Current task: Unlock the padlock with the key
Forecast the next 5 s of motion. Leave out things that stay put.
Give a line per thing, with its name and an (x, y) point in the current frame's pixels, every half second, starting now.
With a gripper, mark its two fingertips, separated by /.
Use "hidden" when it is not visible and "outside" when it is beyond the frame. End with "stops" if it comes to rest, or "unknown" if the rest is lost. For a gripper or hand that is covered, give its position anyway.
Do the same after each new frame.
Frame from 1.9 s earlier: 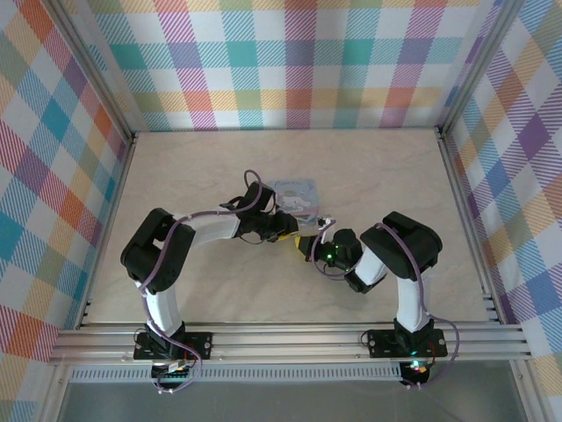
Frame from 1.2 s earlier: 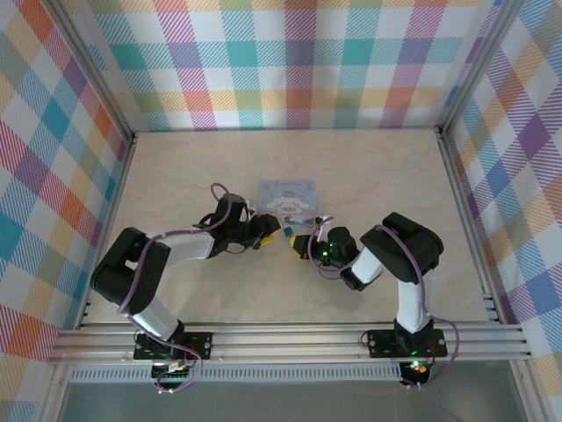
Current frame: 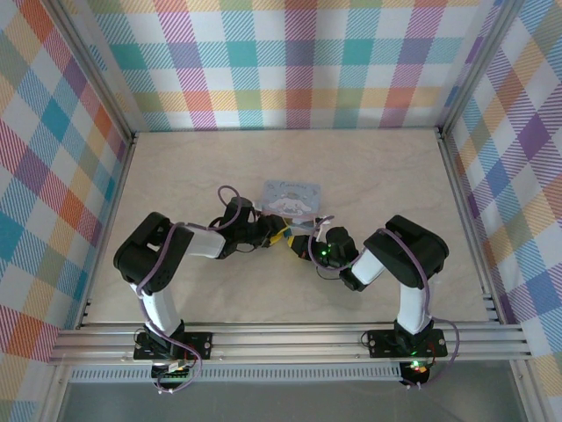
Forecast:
light blue cartoon tin box: (290, 205) (293, 204) (294, 204) (296, 204) (297, 204) (298, 204) (299, 204) (299, 204) stops
small blue padlock: (287, 232) (289, 231) (291, 231) (293, 230) (295, 229) (297, 229) stops
robot's left gripper: (283, 234)/(288, 227) (286, 231)/(290, 226) (290, 228)/(292, 226) (292, 228)/(293, 225) (292, 231)/(295, 227) (290, 234)/(297, 224) (290, 236)/(298, 225) (291, 236)/(298, 226) (296, 232)/(301, 225) (299, 227)/(300, 226) (300, 227)/(301, 226)
robot's right gripper: (289, 240)/(290, 240) (290, 239)/(290, 239) (288, 235)/(291, 237) (289, 235)/(291, 236) (294, 238)/(294, 238) (295, 238)/(295, 239) (295, 239)/(295, 239) (295, 239)/(295, 239) (296, 238)/(296, 239) (297, 236)/(299, 237) (303, 235)/(309, 240)

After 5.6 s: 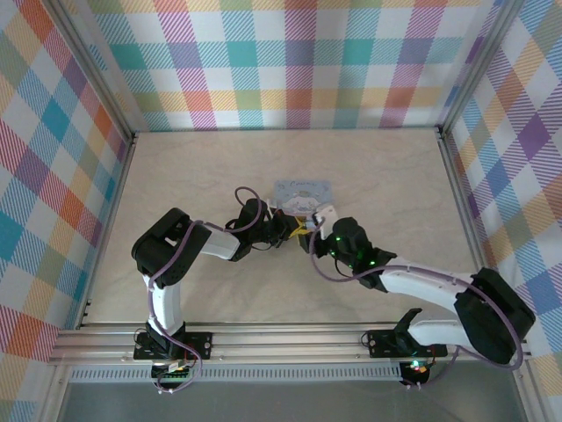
robot's right gripper: (300, 231)/(314, 223) (300, 243)/(308, 228) (302, 245)/(307, 233) (304, 242)/(306, 236) (304, 238)/(306, 234) (305, 234)/(305, 234) (306, 234)/(306, 234) (306, 236)/(307, 235) (305, 235)/(305, 235) (305, 242)/(311, 238) (303, 242)/(310, 235)

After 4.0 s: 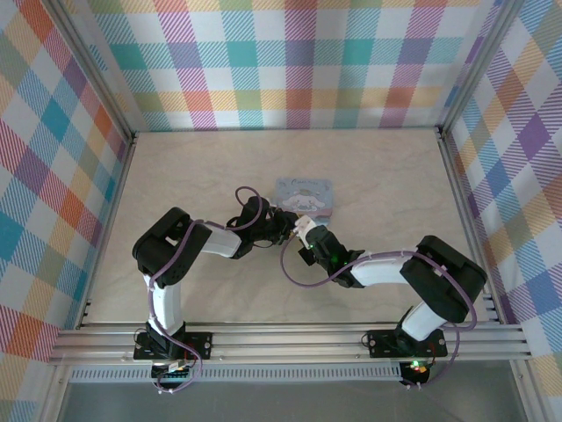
robot's left gripper: (301, 225)/(302, 222) (303, 225)/(303, 224) (303, 225)/(303, 225) (303, 225)/(303, 225) (302, 224)/(302, 224) (302, 225)/(303, 223) (290, 228)/(297, 220) (259, 213)/(271, 202) (264, 201)/(278, 192) (270, 208)/(282, 202) (268, 212)/(280, 207)
robot's right gripper: (305, 235)/(305, 235) (305, 242)/(311, 238) (303, 242)/(310, 235) (302, 237)/(306, 233) (304, 234)/(304, 233) (306, 234)/(306, 234) (316, 236)/(316, 236) (314, 234)/(321, 233) (314, 218)/(325, 219) (315, 215)/(325, 218) (315, 211)/(325, 213)

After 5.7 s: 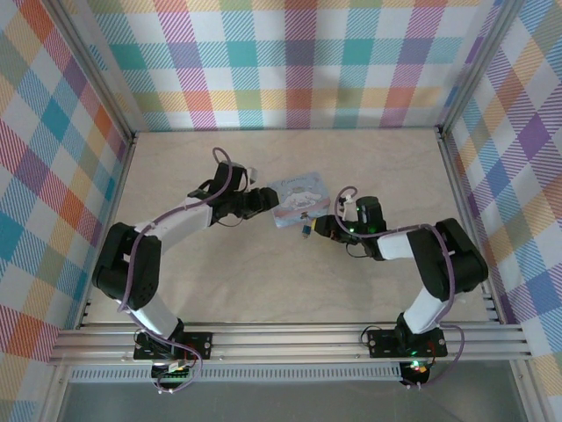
small blue padlock: (306, 229) (306, 229) (306, 228) (306, 229) (306, 229) (305, 229) (303, 229) (304, 227) (306, 224) (316, 223) (325, 225)
small silver key: (306, 236) (306, 236) (304, 236) (304, 236) (303, 236) (302, 236) (298, 235) (300, 233) (302, 230) (311, 229) (320, 230)
robot's left gripper: (265, 208)/(278, 203) (281, 198)/(293, 194) (282, 197)/(294, 193) (281, 202)/(293, 198) (281, 202)/(293, 198) (281, 202)/(293, 198) (281, 202)/(293, 198) (281, 202)/(293, 198) (282, 202)/(294, 198) (280, 202)/(294, 198) (261, 193)/(279, 187)
robot's right gripper: (313, 224)/(320, 227) (308, 223)/(315, 226) (308, 213)/(315, 214) (305, 218)/(312, 219) (302, 220)/(307, 221) (303, 221)/(305, 221) (304, 221)/(305, 222) (308, 222)/(308, 222) (312, 217)/(312, 217) (323, 217)/(323, 217) (331, 219)/(331, 219)

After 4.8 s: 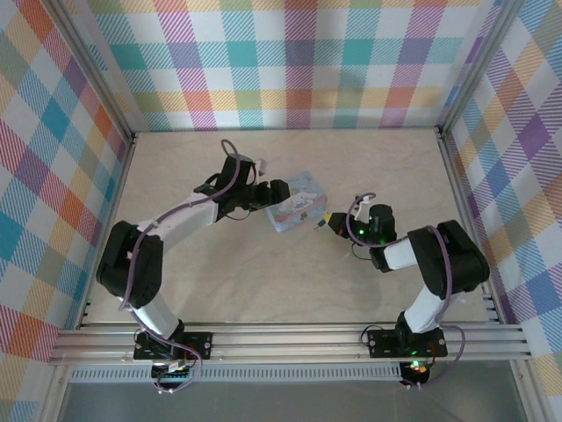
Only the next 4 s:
small blue padlock: (321, 222) (327, 243) (328, 269) (320, 279) stops
small silver key: (316, 229) (322, 249) (325, 278) (317, 287) stops
robot's left gripper: (270, 199)/(287, 193) (240, 201)/(262, 194) (223, 207)/(248, 198) (221, 207)/(246, 198) (204, 200)/(230, 189) (165, 195)/(197, 181) (161, 215)/(193, 204) (170, 212)/(201, 206) (178, 209)/(209, 208)
robot's right gripper: (327, 217)/(328, 217) (335, 227)/(335, 227) (330, 266)/(330, 266) (319, 271)/(320, 272) (323, 239)/(336, 241) (362, 202)/(394, 204) (364, 212)/(395, 211) (367, 207)/(396, 204) (371, 200)/(399, 199)

